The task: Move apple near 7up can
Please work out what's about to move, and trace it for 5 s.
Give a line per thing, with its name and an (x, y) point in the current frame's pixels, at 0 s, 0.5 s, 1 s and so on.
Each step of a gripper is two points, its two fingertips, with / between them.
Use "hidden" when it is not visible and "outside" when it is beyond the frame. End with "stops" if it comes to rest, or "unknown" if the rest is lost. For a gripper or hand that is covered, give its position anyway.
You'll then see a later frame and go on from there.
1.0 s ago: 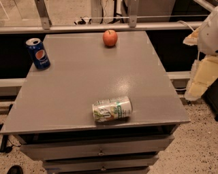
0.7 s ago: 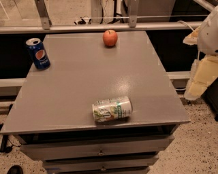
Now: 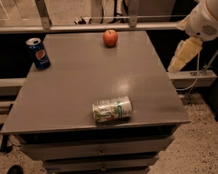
white gripper with yellow fingers: (171, 71)/(177, 26) (158, 56)/(169, 21) (141, 48)/(155, 23) (135, 48)/(150, 23) (122, 47)/(138, 23) (115, 48)/(131, 24) (108, 49)/(125, 26) (108, 48)/(125, 26) (106, 46)/(123, 26) (106, 44)/(118, 28) (106, 43)/(113, 31)

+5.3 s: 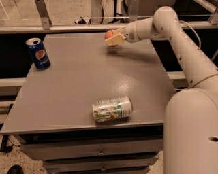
red apple: (112, 38) (112, 42) (109, 53) (114, 56) (118, 59) (124, 65) (134, 75) (140, 84) (144, 90) (145, 93) (145, 93)
white gripper with yellow fingers: (106, 42)/(110, 32) (106, 47)/(109, 36) (104, 58)/(106, 46) (108, 62)/(110, 48) (113, 67)/(115, 51) (121, 73)/(121, 56) (131, 84)/(128, 65) (139, 94)/(132, 75) (144, 100)/(135, 81) (148, 105)/(136, 82) (152, 109)/(135, 80)

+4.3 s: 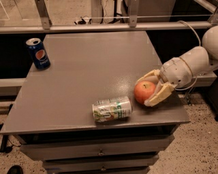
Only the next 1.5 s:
white gripper with yellow fingers: (146, 103)/(136, 83) (150, 108)/(135, 81) (155, 112)/(135, 79) (158, 115)/(134, 77)

